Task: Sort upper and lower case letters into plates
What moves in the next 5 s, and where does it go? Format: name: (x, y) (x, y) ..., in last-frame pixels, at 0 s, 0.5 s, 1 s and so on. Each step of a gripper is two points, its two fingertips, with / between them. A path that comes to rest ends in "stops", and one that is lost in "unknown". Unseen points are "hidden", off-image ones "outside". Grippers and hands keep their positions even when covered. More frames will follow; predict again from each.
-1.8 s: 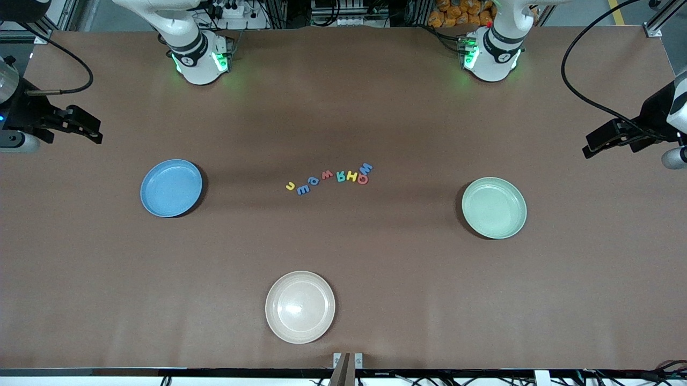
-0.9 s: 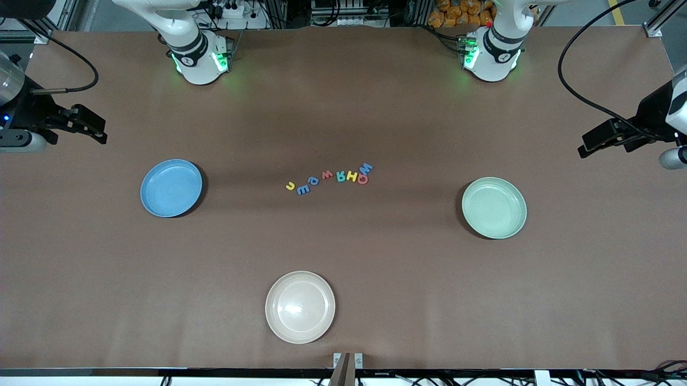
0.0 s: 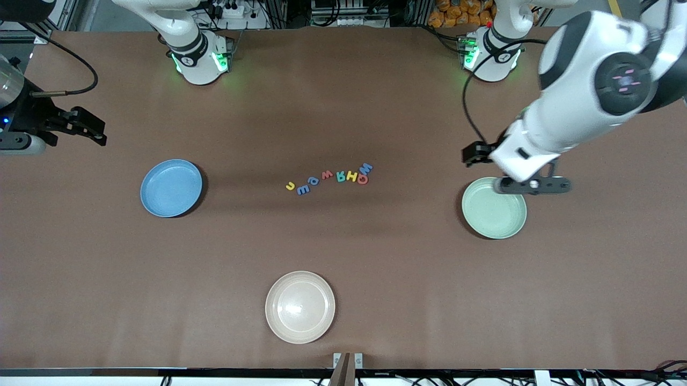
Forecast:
robot's left gripper: (467, 164)/(506, 164) (403, 170)/(438, 170) (363, 179)/(393, 176) (353, 170)/(381, 166) (355, 171)/(383, 170) (352, 170)/(379, 171) stops
robot's right gripper: (60, 143)/(104, 142) (62, 145)/(106, 144) (65, 146)/(108, 145) (68, 145)/(111, 144) (69, 145)/(113, 144) (73, 147)/(116, 144) (99, 160)/(141, 156) (140, 173)/(179, 165) (162, 175)/(200, 170) (170, 180)/(207, 175) (177, 180)/(214, 175)

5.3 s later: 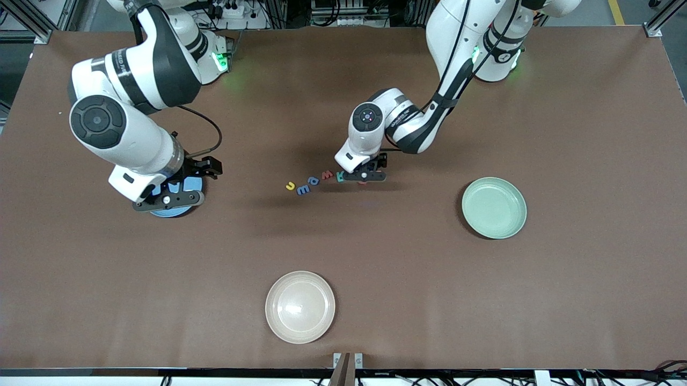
robot's left gripper: (349, 168)/(374, 168) (354, 169)/(368, 169) (356, 169)/(365, 169) (356, 168)/(366, 168) (388, 168)/(399, 166) (459, 184)/(470, 181) (506, 202)/(516, 199) (501, 206)/(510, 203) (494, 209)/(519, 201) stops
robot's right gripper: (177, 180)/(214, 175) (184, 184)/(221, 178) (186, 186)/(222, 180) (188, 186)/(224, 180) (209, 186)/(244, 181) (236, 193)/(268, 189) (262, 190)/(292, 187) (268, 189)/(295, 187) (273, 187)/(300, 186) stops

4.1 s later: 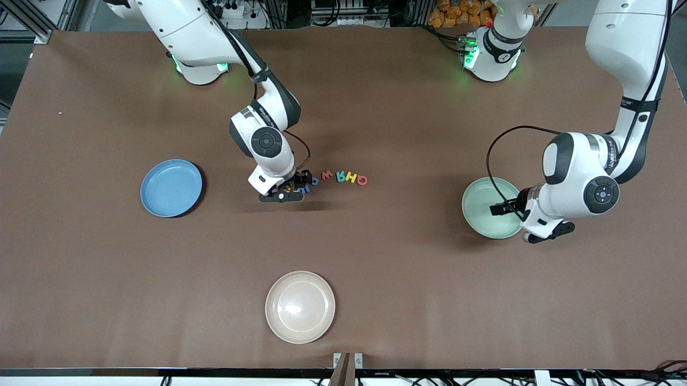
robot's left gripper: (494, 209)/(521, 201) (497, 209)/(524, 200) (496, 209)/(523, 200) (496, 208)/(523, 200) (495, 208)/(523, 200) (495, 207)/(523, 199) (481, 202)/(509, 193) (454, 194)/(483, 182) (412, 176)/(443, 169) (377, 176)/(404, 164) (366, 191)/(388, 173)
robot's right gripper: (276, 185)/(303, 184) (276, 184)/(302, 183) (275, 183)/(302, 182) (279, 185)/(300, 184) (283, 186)/(297, 185) (285, 186)/(294, 185) (284, 185)/(293, 185) (271, 189)/(280, 189) (221, 203)/(230, 201) (176, 206)/(185, 204) (171, 194)/(180, 192)

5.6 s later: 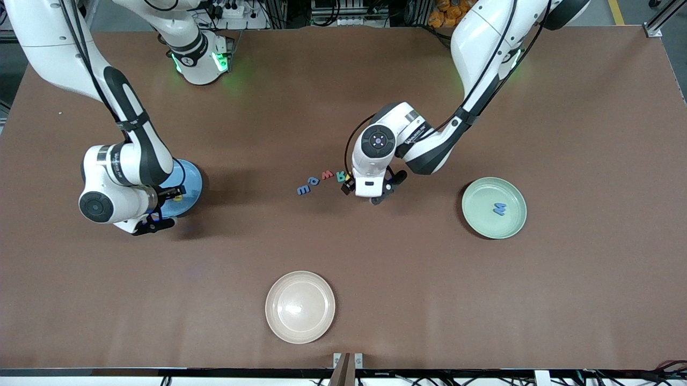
robot's left gripper: (351, 188)/(371, 170) (351, 190)/(370, 172) (352, 189)/(370, 171) (354, 190)/(372, 172) (353, 190)/(370, 173) (356, 186)/(363, 179) (357, 187)/(364, 180) (381, 193)/(390, 186) (444, 202)/(454, 196) (493, 206)/(502, 201) (487, 209)/(509, 198)
robot's right gripper: (163, 195)/(181, 191) (162, 197)/(187, 191) (190, 196)/(215, 193) (219, 191)/(245, 195) (240, 190)/(265, 197) (256, 189)/(280, 199) (270, 187)/(293, 199) (280, 187)/(302, 200) (290, 182)/(310, 194) (291, 184)/(311, 196) (295, 187)/(310, 195)

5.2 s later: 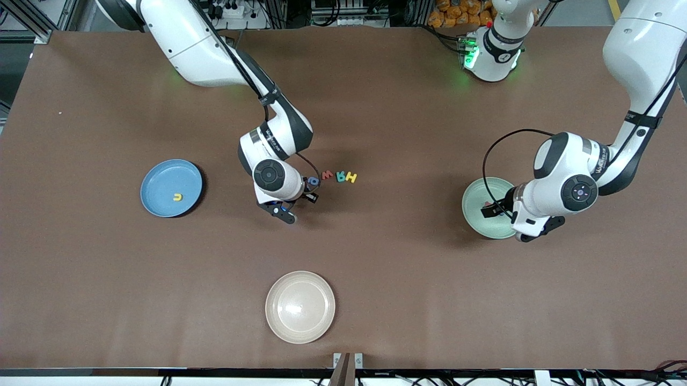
blue lowercase letter m: hidden hidden hidden (263, 194) (210, 196) (177, 198) hidden hidden (186, 188) (186, 188) hidden
robot's left gripper: (486, 210)/(512, 197) (480, 210)/(507, 198) (454, 202)/(480, 188) (434, 196)/(459, 180) (387, 183)/(411, 164) (357, 175)/(381, 159) (346, 176)/(367, 161) (345, 180)/(366, 165) (341, 179)/(363, 165) (340, 182)/(362, 168) (341, 183)/(359, 171)
robot's right gripper: (297, 188)/(309, 194) (299, 189)/(307, 193) (294, 190)/(301, 194) (260, 196)/(268, 199) (205, 198)/(214, 199) (167, 196)/(176, 195) (162, 192)/(171, 192) (157, 193)/(175, 192) (154, 194)/(180, 192) (180, 192)/(205, 194) (195, 191)/(220, 196)

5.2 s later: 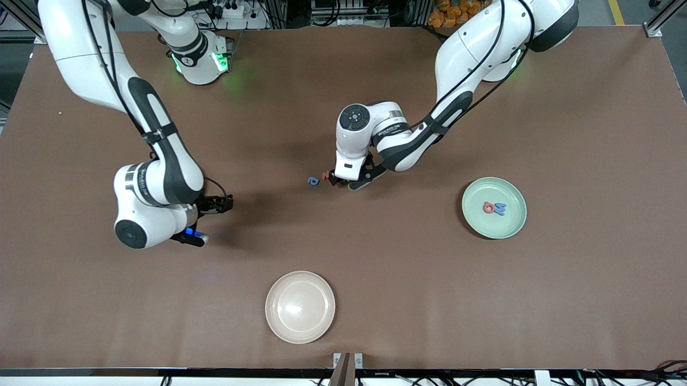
robot's right gripper: (204, 190)/(230, 197) (226, 188)/(252, 197) (244, 187)/(268, 198) (263, 186)/(286, 200) (276, 185)/(297, 200) (276, 186)/(297, 201) (292, 180)/(313, 195) (298, 174)/(319, 188) (299, 173)/(318, 186) (304, 175)/(319, 185) (307, 177)/(317, 183)

